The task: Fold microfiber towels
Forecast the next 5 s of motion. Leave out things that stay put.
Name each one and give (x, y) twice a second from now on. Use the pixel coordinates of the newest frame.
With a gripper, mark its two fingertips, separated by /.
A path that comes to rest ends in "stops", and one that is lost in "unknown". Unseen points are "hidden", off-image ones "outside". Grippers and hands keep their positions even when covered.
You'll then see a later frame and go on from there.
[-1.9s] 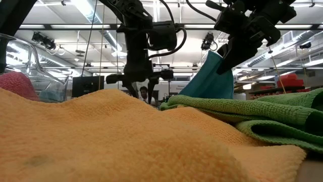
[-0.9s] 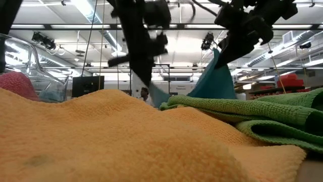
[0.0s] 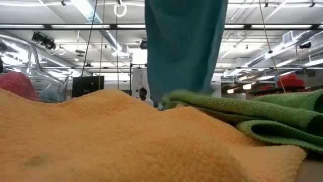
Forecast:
blue microfiber towel: (184, 35) (186, 30) (199, 69) (200, 89) (188, 92) (180, 95) (180, 100) (181, 105) (178, 108) (177, 111) hidden
robot's left gripper: outside outside (148, 20)/(148, 20) (148, 74)/(148, 74) (148, 74)/(148, 74) (149, 75)/(149, 75) (148, 81)/(148, 81) (143, 96)/(143, 96) (138, 99)/(138, 99) (141, 99)/(141, 99) (141, 92)/(138, 93)
robot's right gripper: outside outside (208, 28)/(208, 28) (207, 75)/(207, 75) (202, 76)/(202, 75) (205, 82)/(205, 82) (217, 91)/(216, 91) (223, 92)/(223, 92) (223, 105)/(223, 105) (231, 109)/(230, 108) (248, 106)/(239, 104)

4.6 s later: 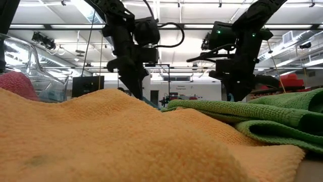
blue microfiber towel: (177, 111) hidden hidden hidden hidden (169, 110) hidden hidden hidden hidden hidden
robot's left gripper: (141, 100)/(141, 100) (142, 94)/(138, 96) (146, 106)/(141, 111) (147, 109)/(142, 114) (148, 114)/(147, 115) (145, 100)/(145, 100) (134, 113)/(134, 114) (129, 103)/(126, 108) (144, 118)/(141, 120) (144, 119)/(142, 121) (141, 120)/(138, 122)
robot's right gripper: (233, 109)/(230, 109) (247, 103)/(238, 101) (238, 92)/(232, 90) (236, 89)/(232, 88) (235, 89)/(231, 88) (232, 89)/(228, 87) (230, 88)/(225, 87) (213, 92)/(210, 91) (204, 97)/(203, 96) (203, 115)/(203, 112) (206, 112)/(209, 109)

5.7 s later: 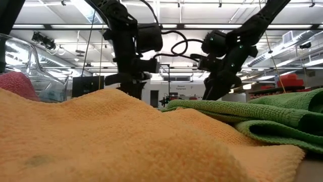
robot's left gripper: (139, 108)/(137, 110) (122, 111)/(114, 112) (124, 120)/(115, 123) (133, 122)/(133, 122) (180, 106)/(180, 106) (179, 106)/(179, 106) (179, 106)/(178, 106) (179, 106)/(178, 106) (164, 107)/(160, 111) (143, 122)/(140, 124) (164, 102)/(161, 103)
robot's right gripper: (205, 105)/(202, 105) (207, 106)/(203, 106) (207, 106)/(204, 106) (211, 107)/(207, 107) (215, 80)/(211, 83) (198, 78)/(192, 77) (192, 106)/(188, 99) (195, 108)/(189, 101) (202, 100)/(199, 95) (209, 105)/(206, 101) (213, 74)/(211, 72)

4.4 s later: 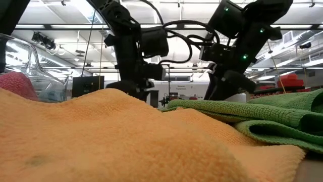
robot's left gripper: (143, 119)/(140, 121) (152, 115)/(149, 116) (180, 109)/(181, 111) (164, 117)/(165, 119) (166, 108)/(166, 108) (158, 110)/(158, 111) (153, 109)/(153, 110) (154, 101)/(152, 103) (155, 101)/(152, 103) (153, 102)/(150, 105) (148, 103)/(143, 107)
robot's right gripper: (208, 106)/(205, 102) (214, 82)/(212, 80) (215, 61)/(212, 61) (216, 62)/(213, 62) (217, 70)/(214, 69) (214, 92)/(211, 92) (202, 123)/(201, 120) (197, 110)/(195, 108) (212, 117)/(205, 113) (215, 125)/(207, 119) (215, 125)/(214, 125)

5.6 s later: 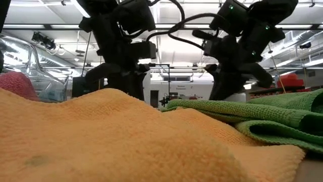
blue microfiber towel: hidden hidden hidden hidden (166, 105) (170, 99) (170, 101) (169, 104) (169, 106) (169, 107) (168, 109)
robot's left gripper: (143, 106)/(137, 109) (146, 111)/(135, 123) (146, 120)/(141, 125) (146, 118)/(146, 118) (160, 95)/(159, 95) (164, 78)/(164, 79) (158, 83)/(158, 83) (149, 89)/(149, 89) (139, 95)/(139, 95) (139, 100)/(139, 100) (140, 105)/(140, 105)
robot's right gripper: (210, 105)/(210, 105) (211, 107)/(211, 107) (211, 106)/(211, 106) (221, 110)/(217, 109) (193, 80)/(190, 79) (180, 91)/(178, 87) (195, 124)/(193, 115) (204, 121)/(202, 117) (199, 118)/(197, 117) (199, 117)/(198, 116) (194, 115)/(193, 114)

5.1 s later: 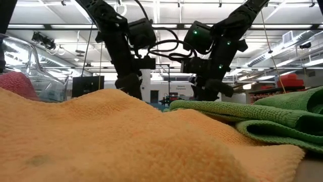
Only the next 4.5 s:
robot's left gripper: (142, 105)/(142, 105) (140, 108)/(140, 109) (137, 108)/(137, 111) (139, 103)/(136, 106) (144, 104)/(142, 105) (140, 105)/(135, 107) (139, 106)/(128, 113) (138, 114)/(127, 120) (135, 119)/(131, 121) (135, 123)/(128, 125)
robot's right gripper: (193, 115)/(192, 114) (196, 117)/(193, 114) (198, 118)/(195, 114) (198, 112)/(195, 109) (204, 106)/(202, 104) (193, 103)/(188, 100) (198, 108)/(191, 101) (199, 108)/(193, 100) (198, 106)/(190, 99) (202, 105)/(191, 98)

